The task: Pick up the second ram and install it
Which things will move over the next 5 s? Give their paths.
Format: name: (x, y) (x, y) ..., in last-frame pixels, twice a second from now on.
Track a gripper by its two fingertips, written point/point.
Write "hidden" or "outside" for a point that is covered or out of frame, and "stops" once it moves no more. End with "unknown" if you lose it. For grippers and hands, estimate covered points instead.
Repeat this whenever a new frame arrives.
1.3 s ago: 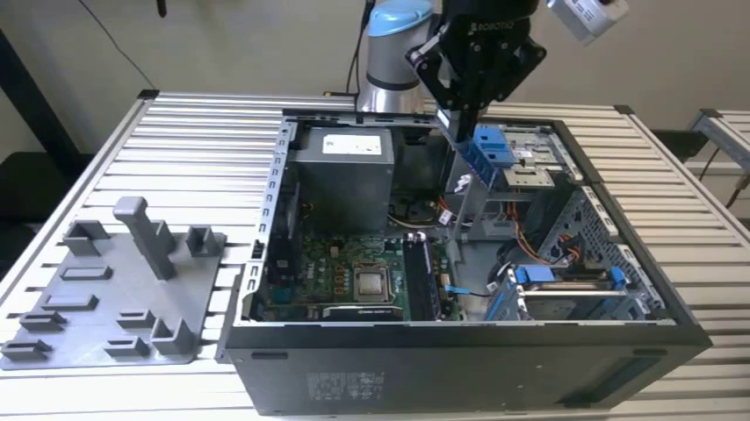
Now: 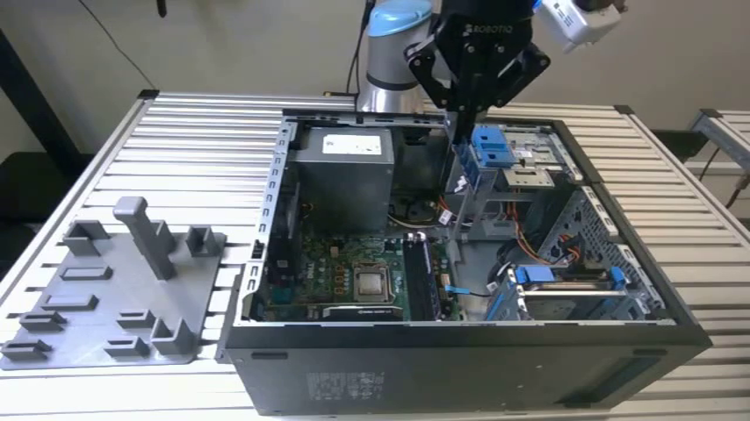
RAM stick: (463, 147) (461, 149) (461, 149) (460, 149) (460, 150) (460, 151) (461, 153) (461, 156) (461, 160) (459, 165) (458, 168)
gripper: (459, 137)/(456, 137) (459, 137)/(455, 137) (459, 138)/(455, 138) (459, 138)/(455, 138) (459, 139)/(455, 138) (459, 139)/(456, 139) (459, 141)/(455, 141) (459, 143)/(455, 143) (458, 148)/(454, 148) (457, 153)/(453, 153) (456, 156)/(452, 156)

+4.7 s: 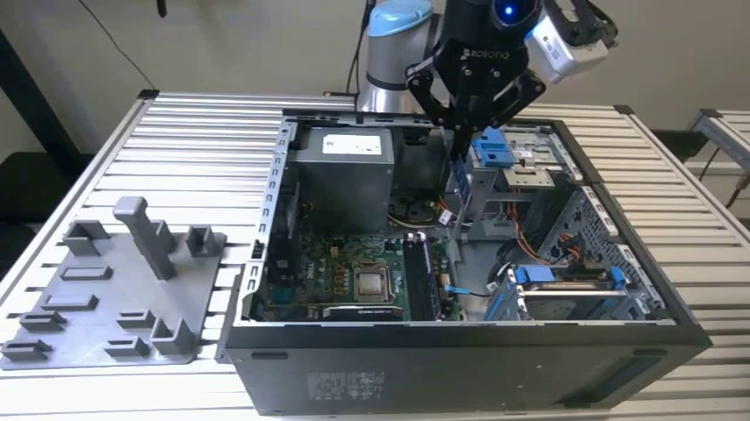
RAM stick: (458, 167) (457, 169) (457, 171) (456, 174) (455, 179) (454, 185) (453, 191) (451, 198) (450, 204) (448, 209) (447, 212)
gripper: (456, 154)/(453, 154) (456, 156)/(452, 156) (456, 157)/(452, 156) (455, 160)/(451, 160) (454, 165)/(450, 165) (452, 170)/(449, 170) (451, 176)/(447, 176) (449, 182)/(446, 182) (448, 188)/(445, 188) (448, 193)/(445, 193) (447, 196)/(443, 196)

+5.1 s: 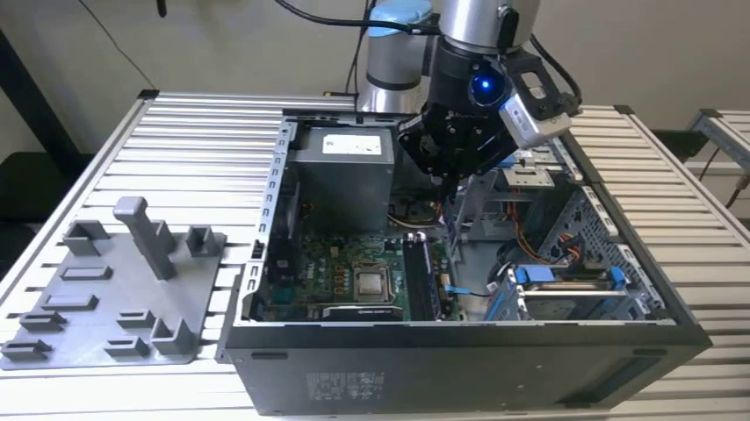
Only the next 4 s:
RAM stick: (446, 213) (445, 218) (441, 223) (437, 229) (433, 234) (432, 238) (429, 242) (425, 248) (423, 253)
gripper: (446, 196)/(443, 196) (444, 201)/(441, 201) (441, 207)/(438, 207) (437, 212)/(434, 212) (434, 215)/(431, 215) (432, 219)/(429, 219) (430, 223)/(427, 223) (427, 228)/(424, 228) (425, 233)/(422, 233)

